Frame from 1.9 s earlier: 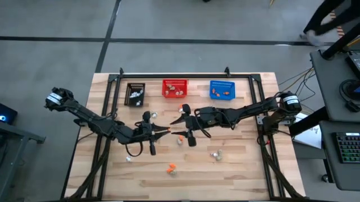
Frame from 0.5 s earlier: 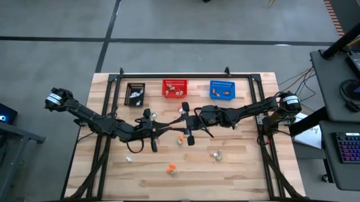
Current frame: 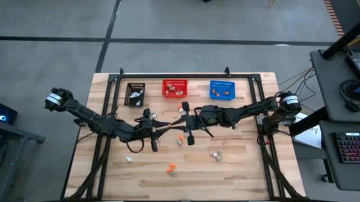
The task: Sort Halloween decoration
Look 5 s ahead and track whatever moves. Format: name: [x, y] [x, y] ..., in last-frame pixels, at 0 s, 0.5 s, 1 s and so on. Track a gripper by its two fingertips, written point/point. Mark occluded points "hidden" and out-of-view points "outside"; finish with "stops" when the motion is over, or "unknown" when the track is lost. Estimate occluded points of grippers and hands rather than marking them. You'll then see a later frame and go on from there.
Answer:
robot's left gripper: [170, 123]/[171, 126] [168, 121]/[170, 129] [166, 121]/[168, 128] [166, 119]/[168, 126] [165, 119]/[168, 126] [166, 118]/[169, 125] [167, 113]/[170, 119] [165, 110]/[168, 117] [165, 108]/[168, 114] stops
robot's right gripper: [169, 126]/[169, 126] [173, 119]/[173, 119] [208, 91]/[209, 91] [223, 92]/[224, 91] [221, 91]/[223, 90] [220, 87]/[222, 85] [206, 97]/[207, 95] [209, 113]/[211, 111] [212, 110]/[213, 109] stops

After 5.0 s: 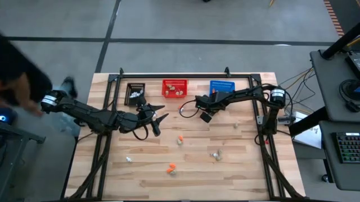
white ghost figurine: hidden hidden hidden [179, 121] [179, 124] [179, 127] [179, 128] [178, 126] hidden hidden hidden
robot's left gripper: [165, 106]/[168, 113] [165, 106]/[168, 113] [169, 118]/[170, 125] [167, 120]/[168, 127] [176, 123]/[177, 130] [179, 125]/[179, 131] [180, 126]/[180, 128] [179, 127]/[179, 127] [154, 101]/[154, 101] [138, 93]/[138, 93] [134, 89]/[136, 91]
robot's right gripper: [211, 110]/[213, 108] [210, 108]/[210, 108] [191, 115]/[191, 115] [182, 121]/[182, 121] [181, 127]/[181, 127] [181, 128]/[181, 128] [181, 128]/[181, 128] [181, 126]/[180, 123] [180, 119]/[180, 116] stops

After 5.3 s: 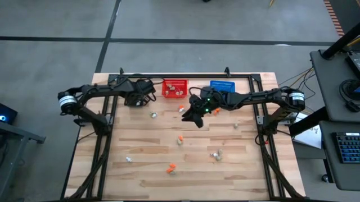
robot's left gripper: [134, 88]/[137, 91] [147, 92]/[150, 95] [158, 103]/[161, 108] [159, 104]/[161, 108] [159, 104]/[161, 108] [159, 104]/[161, 108] [159, 104]/[161, 108] [159, 104]/[161, 108] stops
robot's right gripper: [182, 120]/[182, 117] [190, 116]/[192, 114] [212, 122]/[215, 119] [231, 122]/[234, 119] [234, 123]/[238, 119] [234, 127]/[240, 123] [233, 129]/[238, 126] [233, 128]/[236, 127] [233, 128]/[235, 127] [227, 125]/[229, 124] [199, 115]/[200, 113]

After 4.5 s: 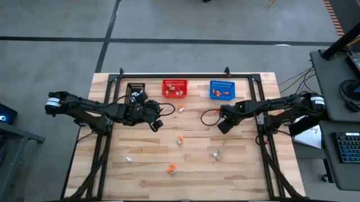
robot's left gripper: [160, 104]/[162, 108] [159, 101]/[162, 105] [158, 108]/[160, 112] [154, 116]/[155, 121] [154, 115]/[155, 118] [154, 114]/[156, 117] [156, 117]/[158, 120] [150, 130]/[151, 133] [135, 152]/[135, 156] [130, 157]/[129, 162] [130, 155]/[128, 162]
robot's right gripper: [227, 125]/[229, 124] [199, 115]/[200, 113] [187, 100]/[188, 98] [181, 87]/[182, 85] [182, 86]/[183, 85] [181, 87]/[183, 84] [183, 91]/[185, 88] [187, 108]/[188, 105] [192, 125]/[192, 122] [191, 129]/[191, 125] [190, 129]/[191, 125]

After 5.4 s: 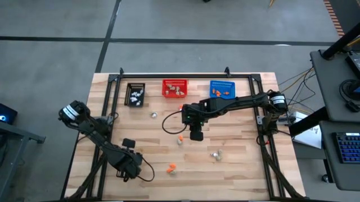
robot's left gripper: [129, 157]/[129, 161] [133, 160]/[133, 160] [143, 141]/[143, 141] [143, 105]/[143, 106] [135, 87]/[136, 88] [136, 90]/[136, 90] [136, 90]/[137, 91] [133, 91]/[135, 94] [140, 89]/[142, 91] [157, 94]/[159, 97] [162, 105]/[164, 109]
robot's right gripper: [190, 129]/[191, 126] [195, 129]/[195, 126] [200, 130]/[200, 126] [200, 129]/[200, 126] [199, 129]/[199, 125] [199, 129]/[199, 125] [198, 129]/[198, 125] [197, 129]/[197, 125] [192, 129]/[192, 125] [189, 130]/[189, 127] [184, 133]/[184, 130]

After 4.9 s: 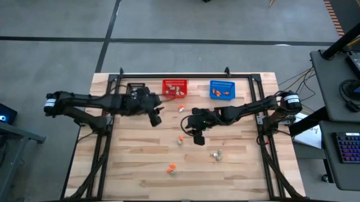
robot's left gripper: [162, 103]/[163, 107] [161, 112]/[163, 116] [160, 114]/[161, 117] [160, 111]/[162, 114] stops
robot's right gripper: [186, 133]/[186, 129] [180, 136]/[179, 131] [181, 142]/[179, 134] [179, 142]/[177, 134] [180, 145]/[178, 137] [180, 145]/[178, 138] [179, 145]/[177, 137] [180, 146]/[178, 139] [180, 145]/[178, 138] [179, 144]/[178, 140] [177, 143]/[176, 139]

